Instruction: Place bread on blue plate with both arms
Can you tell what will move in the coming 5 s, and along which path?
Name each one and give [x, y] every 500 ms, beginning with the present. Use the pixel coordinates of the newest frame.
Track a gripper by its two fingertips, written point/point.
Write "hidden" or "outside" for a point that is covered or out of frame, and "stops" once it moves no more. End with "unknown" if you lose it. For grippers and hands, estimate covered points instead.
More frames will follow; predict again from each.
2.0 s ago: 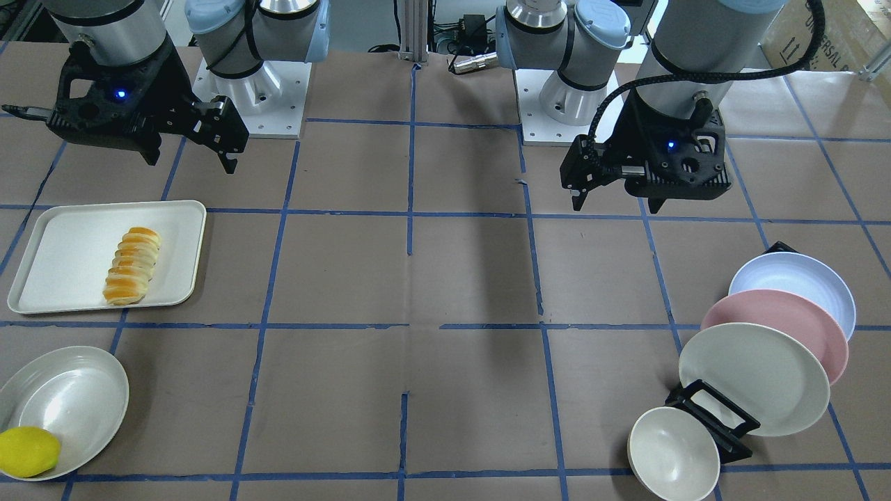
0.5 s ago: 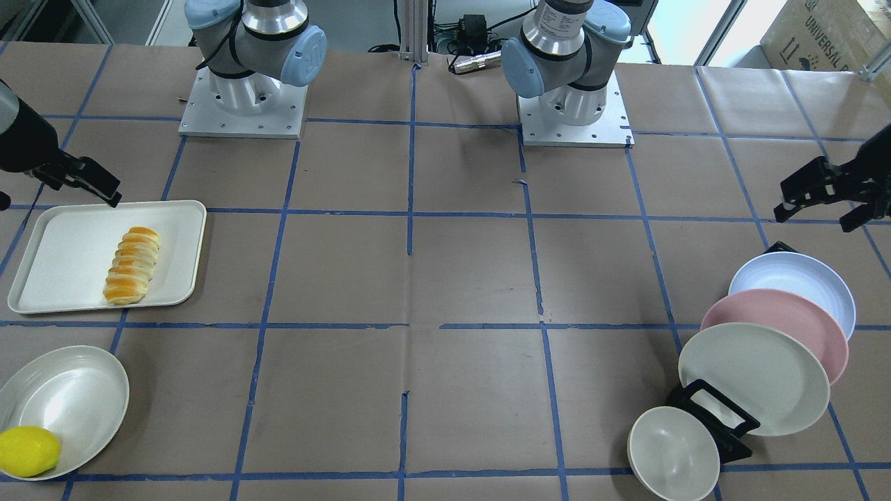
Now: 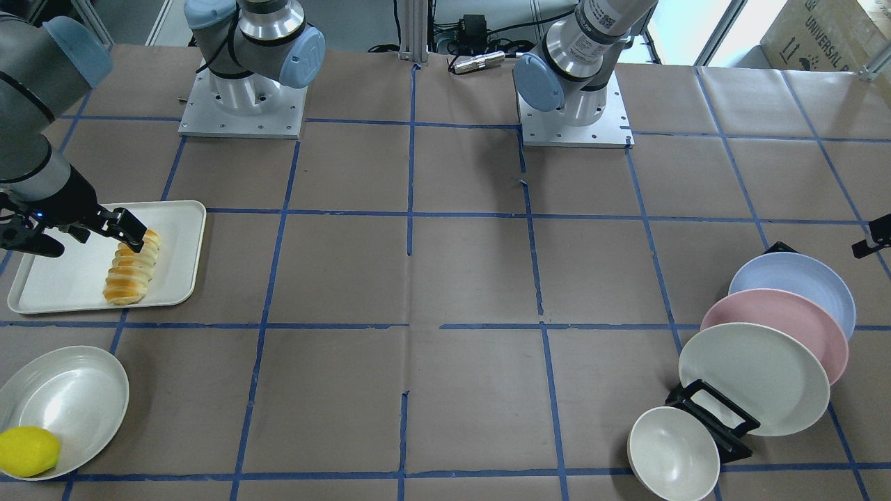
striped bread loaf: [132, 266] [132, 266] [132, 266] [132, 266] [131, 266] [127, 268] [108, 238] [78, 186] [47, 134] [99, 147] [157, 172]
blue plate: [792, 298] [792, 298] [789, 296] [785, 294] [786, 291] [803, 285] [806, 265] [797, 234] [789, 203] [656, 223] [522, 253]
robot's left gripper: outside/[857, 254] outside/[863, 299] [867, 328]/[832, 311] [848, 325]/[821, 311] [835, 320]/[829, 317] [852, 313]/[850, 312] [884, 279]/[882, 278] outside [876, 218]/[873, 216] [720, 249]/[718, 248] [573, 275]/[571, 274]
robot's right gripper: [138, 248]/[88, 239] [150, 266]/[103, 264] [155, 262]/[109, 263] [157, 255]/[114, 257] [151, 255]/[120, 256] [141, 256]/[132, 257] [120, 244]/[114, 244] [82, 179]/[75, 179] [60, 116]/[52, 116] [106, 129]/[98, 129] [181, 156]/[173, 156]

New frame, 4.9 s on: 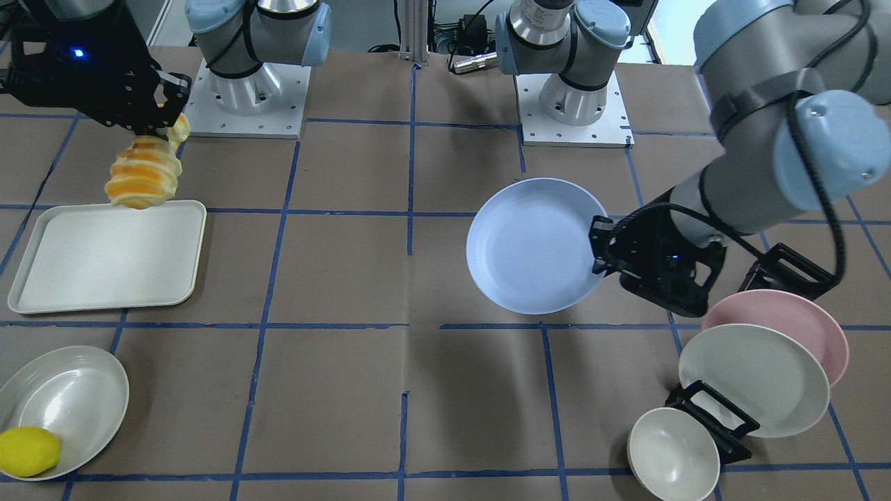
striped bread loaf: [148, 166] [188, 194] [228, 222] [249, 238] [283, 261] [337, 296] [377, 323] [384, 332] stops
blue plate: [539, 245] [469, 280] [399, 314] [389, 326] stops
robot's left gripper: [601, 269]/[599, 268] [502, 306]/[500, 305] [439, 335]/[436, 334] [460, 351]/[432, 340] [536, 321]/[478, 305] [613, 244]/[544, 232] [646, 206]/[571, 196] stops
robot's right gripper: [163, 148]/[155, 148] [212, 175]/[204, 175] [243, 196]/[235, 196] [258, 212]/[250, 212] [297, 238]/[290, 238] [351, 277]/[345, 277] [380, 297]/[374, 298] [385, 308]/[379, 309] [391, 315]/[386, 316] [397, 315]/[384, 319] [413, 305]/[365, 318]

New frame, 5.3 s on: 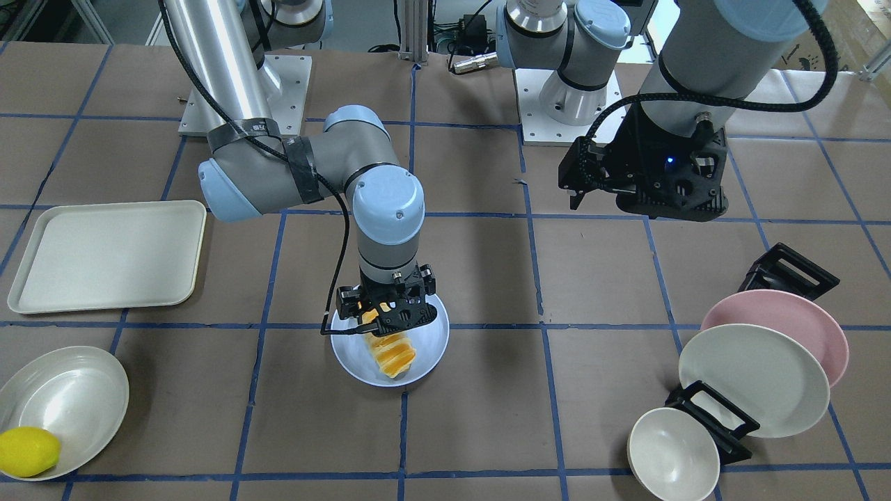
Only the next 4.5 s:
robot's right gripper: [411, 304]/[360, 318] [362, 296]/[299, 305] [237, 276]/[161, 273] [181, 202]/[101, 193] [188, 172]/[108, 164] [184, 185]/[103, 176] [203, 195]/[126, 188] [218, 186]/[144, 181] stops

